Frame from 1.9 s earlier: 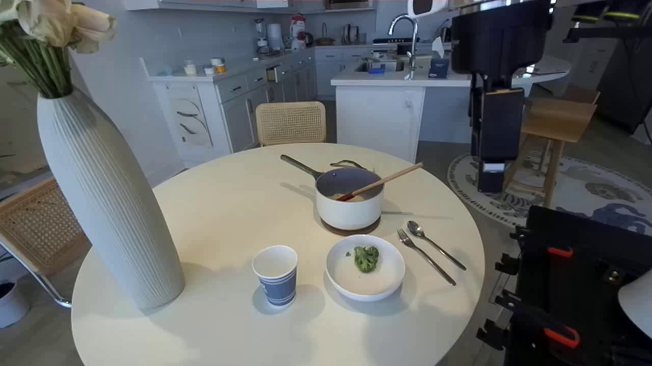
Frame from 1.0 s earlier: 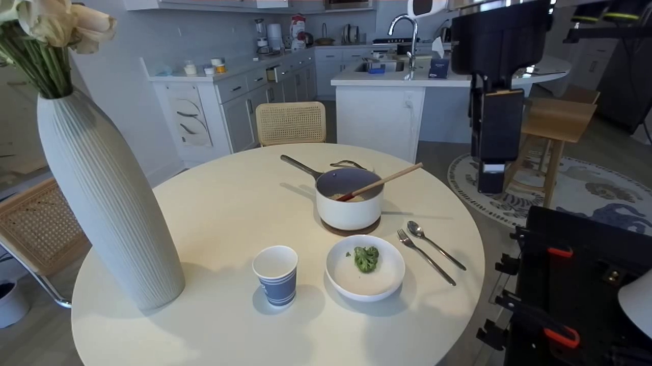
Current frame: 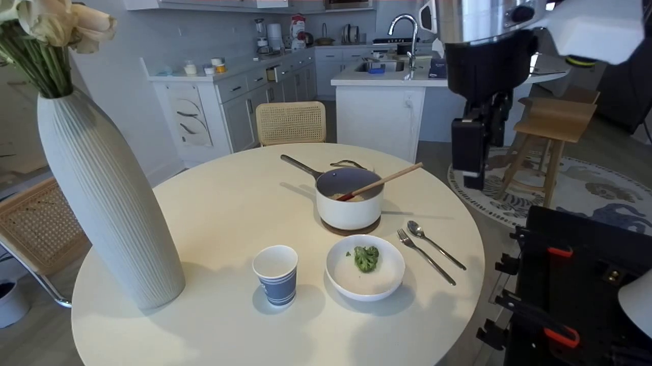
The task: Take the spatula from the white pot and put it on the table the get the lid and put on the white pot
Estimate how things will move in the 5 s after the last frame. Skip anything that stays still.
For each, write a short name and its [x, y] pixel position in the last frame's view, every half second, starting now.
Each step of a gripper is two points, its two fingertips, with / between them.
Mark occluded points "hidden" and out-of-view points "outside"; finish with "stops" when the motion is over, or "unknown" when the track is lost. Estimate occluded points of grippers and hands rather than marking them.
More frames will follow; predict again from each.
gripper: [490, 148]/[472, 186] [496, 125]/[480, 154] [487, 114]/[480, 136] [473, 118]/[471, 137] [454, 129]/[451, 148] [443, 135]/[439, 154] [428, 144]/[423, 163] [413, 155]/[409, 174] [411, 162]/[408, 180] [410, 170]/[409, 177] [411, 171]/[411, 175]

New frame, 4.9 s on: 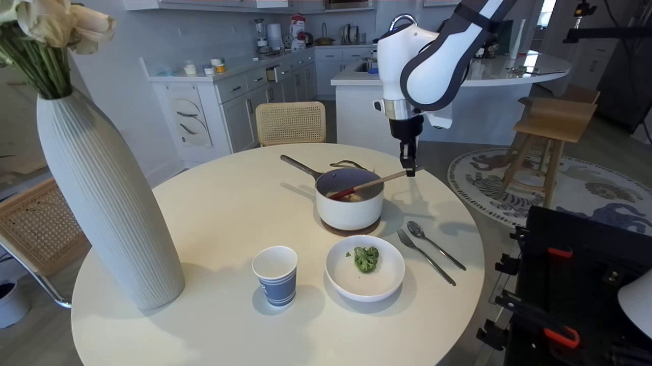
red spatula with wooden handle: [373, 183] [372, 182] [373, 173] [372, 167] [376, 159] [371, 152] [361, 140] [350, 124] [335, 110] [352, 88] [387, 82]
gripper: [411, 171]/[411, 175] [410, 170]/[410, 173] [400, 151]/[400, 154] [392, 133]/[392, 136] [383, 123]/[382, 126] [375, 114]/[375, 116] [366, 97]/[365, 100] [351, 77]/[351, 80] [338, 60]/[337, 62] [354, 31]/[353, 33] [392, 19]/[392, 21]

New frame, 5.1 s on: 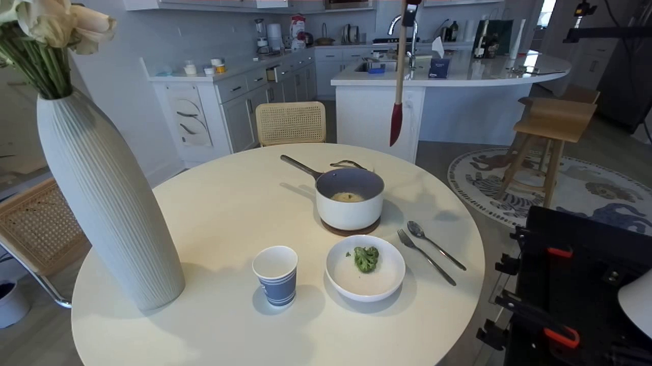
red spatula with wooden handle: [399, 82] [449, 98] [475, 115] [485, 139] [494, 162] [500, 177] [496, 187] [484, 186] [469, 181] [452, 178] [429, 176]
gripper: [406, 22]/[406, 24] [456, 40]/[456, 42] [486, 63]/[485, 65] [497, 89]/[497, 90] [509, 117]/[508, 119] [515, 133]/[513, 135] [505, 148]/[502, 151] [483, 144]/[480, 146] [457, 139]/[454, 142] [433, 143]/[431, 145] [398, 144]/[396, 147]

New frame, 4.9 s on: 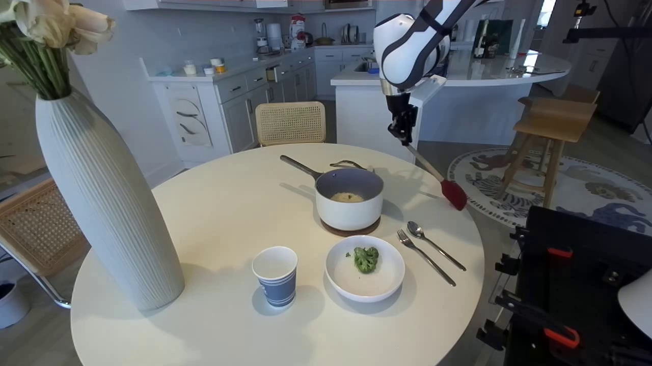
red spatula with wooden handle: [434, 173] [415, 183] [417, 194] [419, 200] stops
gripper: [408, 142]/[405, 144] [381, 159]/[379, 162] [386, 170]/[384, 173] [385, 168]/[383, 171] [380, 157]/[373, 168] [382, 132]/[372, 147] [389, 125]/[379, 138] [390, 126]/[380, 139] [388, 125]/[375, 138] [387, 129]/[376, 143] [377, 136]/[370, 150]

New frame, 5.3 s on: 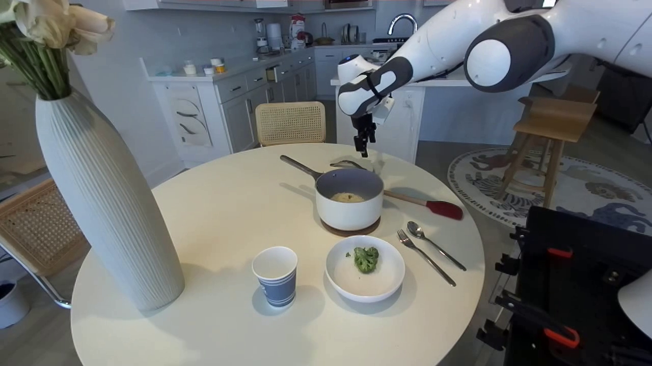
gripper: [373, 142]/[366, 156] [367, 145]/[360, 159] [363, 150]/[356, 163] [362, 156]/[357, 165] [361, 161]/[360, 163] [361, 158]/[356, 166] [358, 141]/[351, 153] [352, 126]/[343, 137] [351, 125]/[341, 136] [356, 128]/[346, 138] [361, 141]/[352, 151]

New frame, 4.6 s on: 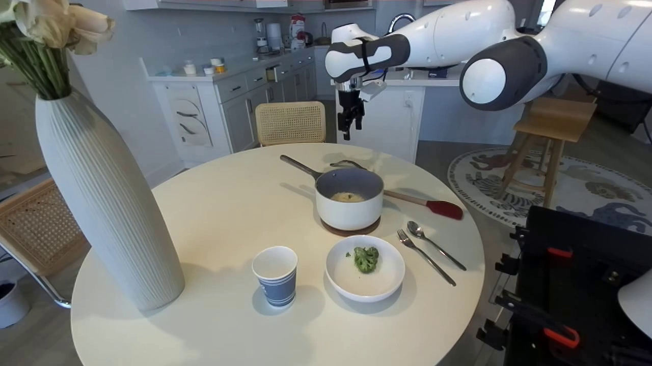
gripper: [358, 130]/[348, 139] [360, 144]/[351, 154] [355, 148]/[346, 159] [355, 151]/[346, 162] [358, 154]/[350, 165] [360, 156]/[352, 167] [358, 163]/[354, 168] [357, 164]/[355, 167] [357, 163]/[354, 166] [354, 156]/[351, 159] [352, 154]/[349, 157]

